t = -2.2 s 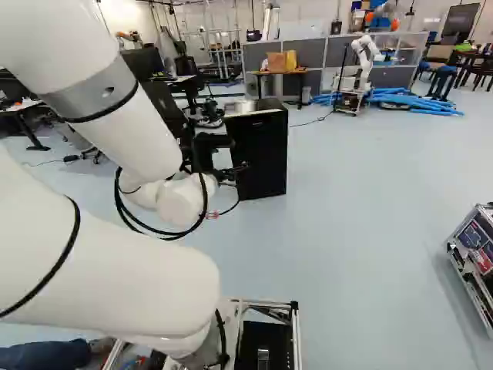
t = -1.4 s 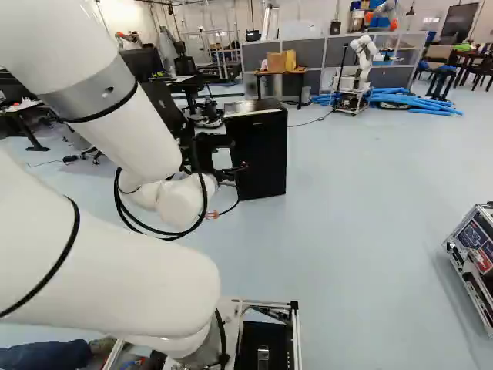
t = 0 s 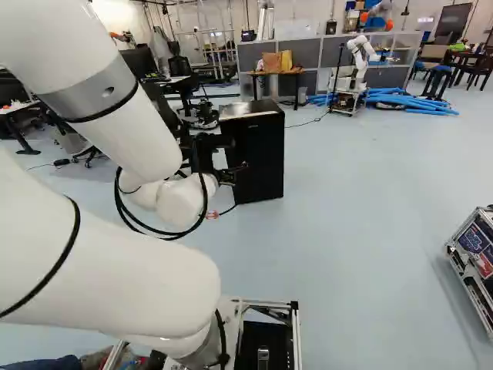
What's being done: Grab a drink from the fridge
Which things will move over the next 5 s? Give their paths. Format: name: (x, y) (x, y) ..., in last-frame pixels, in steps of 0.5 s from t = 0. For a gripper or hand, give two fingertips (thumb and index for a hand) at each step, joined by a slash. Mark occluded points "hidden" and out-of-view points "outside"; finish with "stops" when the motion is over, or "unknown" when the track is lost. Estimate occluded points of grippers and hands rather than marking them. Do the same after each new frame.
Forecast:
black mini fridge door: (254, 160) (253, 162) (253, 164) (253, 167) (251, 170) (250, 172) (254, 175) (263, 179) (272, 183) (280, 187) (280, 190)

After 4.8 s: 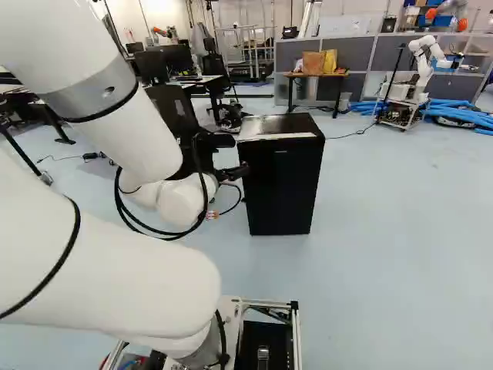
black gripper with orange fingertips: (247, 164)/(215, 151) (247, 164)/(215, 151) (247, 164)/(215, 151) (247, 164)/(215, 151) (247, 164)/(215, 151) (247, 164)/(215, 151) (245, 164)/(213, 151) (242, 164)/(210, 151) (239, 164)/(208, 150) (237, 162)/(206, 149) (236, 160)/(206, 148)

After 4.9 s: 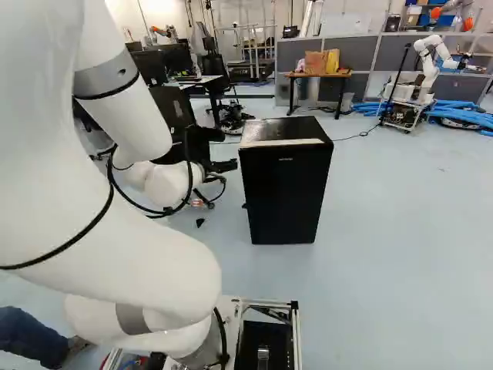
black gripper with orange fingertips: (236, 160)/(206, 148) (236, 160)/(206, 147) (235, 162)/(206, 150) (237, 163)/(208, 151) (239, 163)/(211, 153) (240, 164)/(213, 154) (242, 164)/(218, 153) (244, 164)/(222, 152) (246, 163)/(226, 151) (249, 163)/(229, 150) (251, 162)/(232, 149)
human hand on the left: outside outside outside outside outside (1, 333)/(2, 341) (1, 318)/(6, 327) (2, 304)/(10, 313) (2, 289)/(14, 299) (3, 287)/(15, 296) (4, 284)/(17, 294)

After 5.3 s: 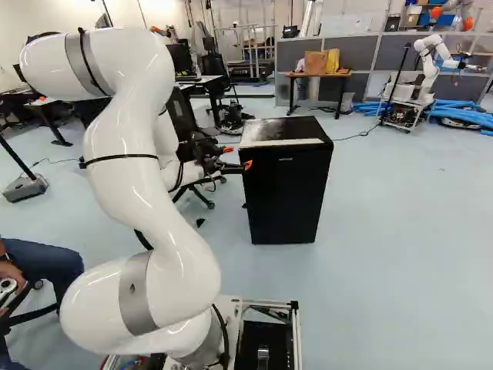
black mini fridge door: (284, 197) (284, 197) (284, 197) (286, 198) (287, 202) (288, 205) (289, 208) (290, 210) (290, 210) (292, 212) (295, 215)
black gripper with orange fingertips: (252, 162)/(233, 149) (255, 164)/(236, 150) (258, 164)/(240, 150) (261, 167)/(242, 153) (261, 176)/(242, 160) (261, 184)/(243, 167) (260, 191)/(243, 172) (258, 193)/(243, 173) (263, 193)/(251, 171) (268, 197)/(259, 172) (273, 203)/(268, 175)

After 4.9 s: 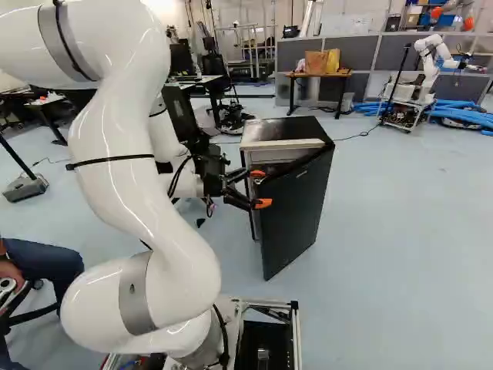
black mini fridge door: (294, 214) (297, 217) (302, 220) (306, 223) (313, 225) (321, 227) (330, 228) (340, 229) (349, 229) (355, 228) (355, 228)
black gripper with orange fingertips: (272, 201)/(266, 174) (276, 209)/(275, 180) (280, 215)/(286, 184) (284, 222)/(297, 189) (293, 224)/(310, 191) (304, 223)/(324, 191) (316, 222)/(340, 192) (327, 224)/(354, 193) (339, 224)/(368, 195) (348, 225)/(379, 196) (351, 225)/(377, 194)

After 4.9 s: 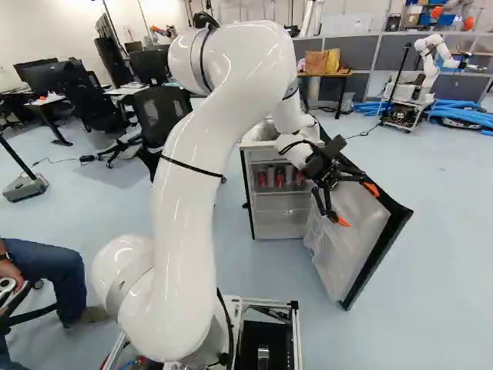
white game controller: (4, 291) (4, 291) (3, 290) (3, 289) (5, 288) (9, 289) (14, 290) (16, 296) (15, 309) (7, 316) (11, 321)
black gripper with orange fingertips: (350, 226)/(378, 196) (354, 220)/(370, 186) (352, 211)/(354, 177) (349, 203)/(339, 170) (345, 199)/(328, 170) (336, 201)/(313, 176) (326, 203)/(298, 182) (314, 203)/(283, 185) (301, 203)/(266, 187) (292, 202)/(254, 188) (290, 199)/(253, 186)
human hand on the left: (5, 283)/(18, 292) (5, 283)/(18, 292) (4, 282)/(16, 292) (3, 282)/(16, 291) (5, 281)/(19, 289) (7, 281)/(25, 288) (8, 281)/(30, 287) (10, 287)/(33, 291) (11, 301)/(31, 304) (3, 306)/(18, 312) (5, 314)/(22, 317)
human hand on the right: outside outside outside outside outside outside outside (9, 295)/(31, 306) (8, 308)/(33, 318) (5, 324)/(28, 321) (7, 325)/(34, 325)

